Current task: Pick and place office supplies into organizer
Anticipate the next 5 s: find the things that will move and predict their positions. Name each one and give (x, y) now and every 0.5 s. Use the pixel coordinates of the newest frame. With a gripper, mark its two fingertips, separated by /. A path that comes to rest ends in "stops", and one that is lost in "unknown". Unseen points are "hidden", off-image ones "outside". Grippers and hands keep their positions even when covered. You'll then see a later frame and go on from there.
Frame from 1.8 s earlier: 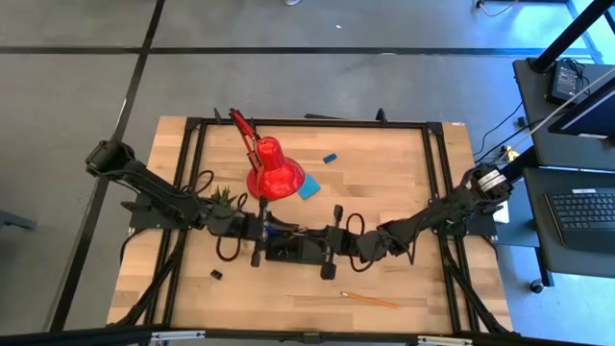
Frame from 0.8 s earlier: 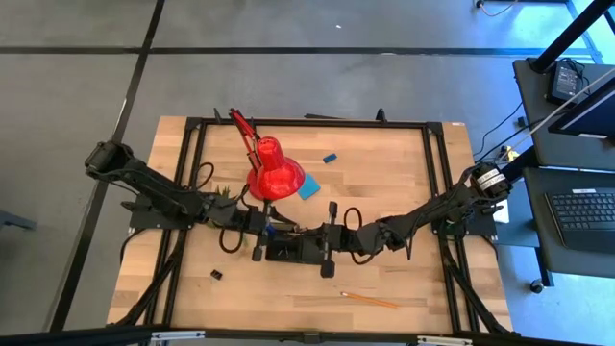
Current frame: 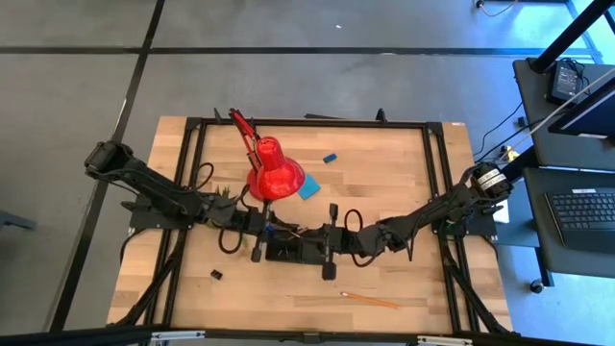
black desk organizer: (299, 244) (299, 244) (299, 244) (299, 244) (299, 244) (299, 244) (299, 244) (292, 251) stops
orange pencil: (293, 233) (294, 234) (294, 235) (294, 235) (295, 235) (296, 235) (296, 235) (285, 242) (283, 244) (280, 245) (278, 247)
robot's left gripper: (297, 229)/(296, 233) (296, 231)/(296, 232) (296, 231)/(296, 232) (296, 231)/(296, 232) (291, 240)/(291, 241) (272, 265)/(271, 266) (274, 263)/(274, 264) (275, 255)/(275, 256) stops
robot's right gripper: (296, 237)/(297, 234) (296, 241)/(297, 231) (298, 245)/(299, 235) (298, 249)/(300, 230) (304, 252)/(306, 232) (317, 256)/(318, 236) (316, 255)/(318, 235) (316, 255)/(318, 235) (316, 256)/(318, 237) (317, 268)/(317, 249) (317, 268)/(317, 249)

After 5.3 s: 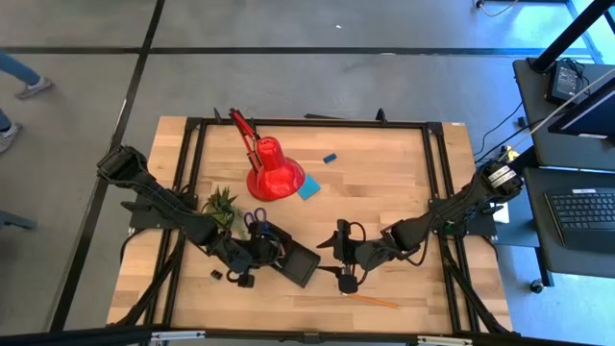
robot's left gripper: (275, 259)/(274, 261) (272, 255)/(272, 257) (276, 259)/(276, 259) (268, 253)/(268, 253) (262, 247)/(262, 247) (263, 245)/(263, 245) (263, 244)/(263, 246) (260, 248)/(260, 252) (244, 257)/(244, 263) (231, 273)/(230, 279) (221, 296)/(220, 302)

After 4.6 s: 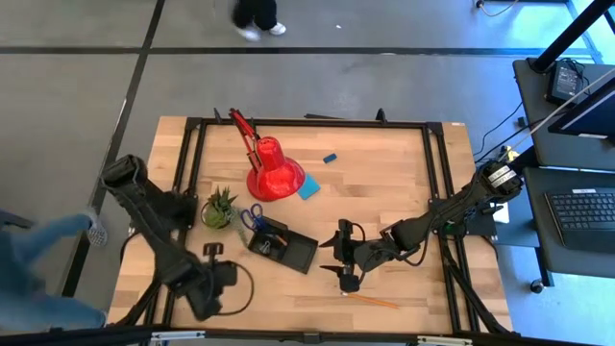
robot's left gripper: (227, 277)/(227, 282) (221, 302)/(220, 308) (207, 303)/(207, 309) (210, 309)/(210, 310) (207, 287)/(207, 288) (212, 282)/(212, 291) (215, 275)/(216, 282) stops
robot's right gripper: (320, 267)/(320, 248) (318, 261)/(319, 242) (314, 248)/(317, 230) (311, 240)/(315, 223) stops

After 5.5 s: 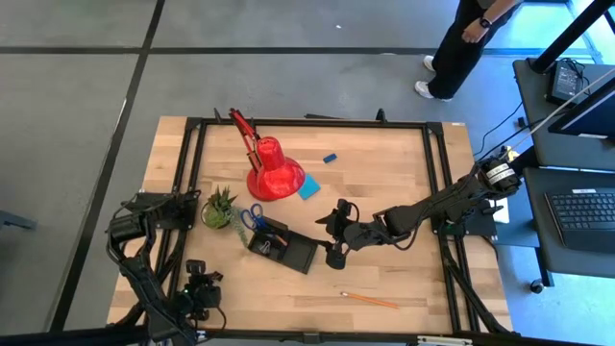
small black clip: (217, 276) (218, 276) (219, 275) (220, 275) (221, 275) (229, 270) (252, 254) (265, 248) (269, 247) stops
robot's left gripper: (214, 274)/(214, 277) (214, 274)/(214, 276) (216, 274)/(216, 276) (218, 274)/(219, 276) (218, 275)/(218, 275) (225, 271)/(225, 271) (248, 254)/(248, 254) (262, 245)/(262, 245) (266, 243)/(266, 243) (266, 243)/(266, 244) (261, 248)/(262, 251)

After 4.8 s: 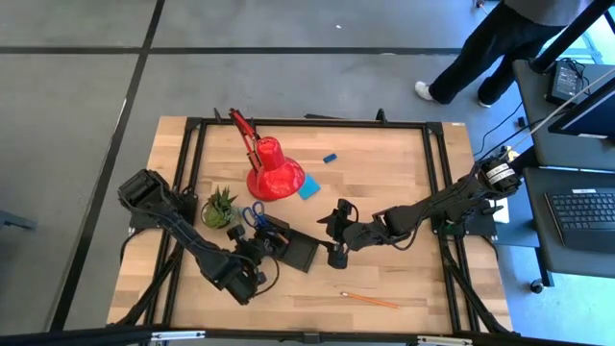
black desk organizer: (284, 243) (284, 243) (284, 243) (284, 243) (287, 243) (291, 243) (298, 240) (309, 238) (316, 237) stops
blue-handled scissors: (258, 218) (258, 218) (258, 218) (258, 218) (260, 220) (263, 222) (269, 223) (279, 222) (285, 222) stops
orange pencil: (279, 235) (279, 235) (279, 235) (279, 235) (281, 235) (285, 235) (293, 233) (304, 231) (310, 231) stops
small black clip: (270, 247) (273, 249) (274, 250) (274, 250) (276, 250) (280, 250) (288, 249) (300, 247) (307, 247) stops
robot's right gripper: (314, 241)/(317, 223) (311, 252)/(312, 234) (310, 249)/(313, 232) (306, 243)/(309, 226) (308, 241)/(312, 225) (310, 240)/(312, 231) (323, 230)/(323, 229) (337, 226)/(337, 225) (338, 229)/(338, 223) (338, 231)/(337, 219) (338, 228)/(338, 215)

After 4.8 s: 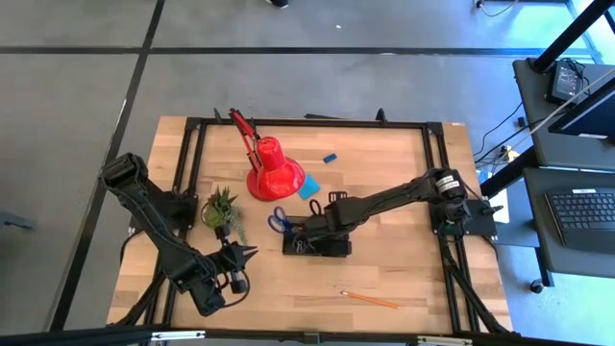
robot's left gripper: (257, 248)/(258, 250) (257, 248)/(258, 250) (257, 248)/(258, 250) (257, 248)/(258, 250) (255, 253)/(255, 255) (253, 256)/(253, 258) stops
robot's right gripper: (336, 230)/(335, 217) (336, 235)/(337, 221) (345, 285)/(348, 270) (360, 313)/(366, 298) (348, 306)/(352, 292) (346, 304)/(349, 290) (343, 299)/(345, 289) stops

